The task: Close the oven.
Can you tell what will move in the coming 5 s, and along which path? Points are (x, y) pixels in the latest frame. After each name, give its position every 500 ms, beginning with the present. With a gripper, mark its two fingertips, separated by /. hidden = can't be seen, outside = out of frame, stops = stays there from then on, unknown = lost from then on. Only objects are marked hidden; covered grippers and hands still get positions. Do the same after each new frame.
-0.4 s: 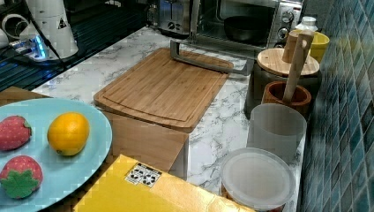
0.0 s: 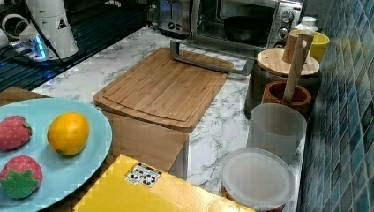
glass toaster oven door: (216, 53) (216, 53) (216, 53) (216, 53) (216, 53) (216, 53) (216, 53) (216, 51) (219, 43) (222, 36) (226, 28)
robot gripper: outside outside (162, 26)/(182, 29) (170, 32)/(187, 37) (182, 43)/(197, 50) (191, 51)/(203, 59) (190, 51)/(199, 57) (192, 50)/(199, 54) (198, 37)/(204, 41) (204, 25)/(209, 29) (210, 13)/(214, 16)

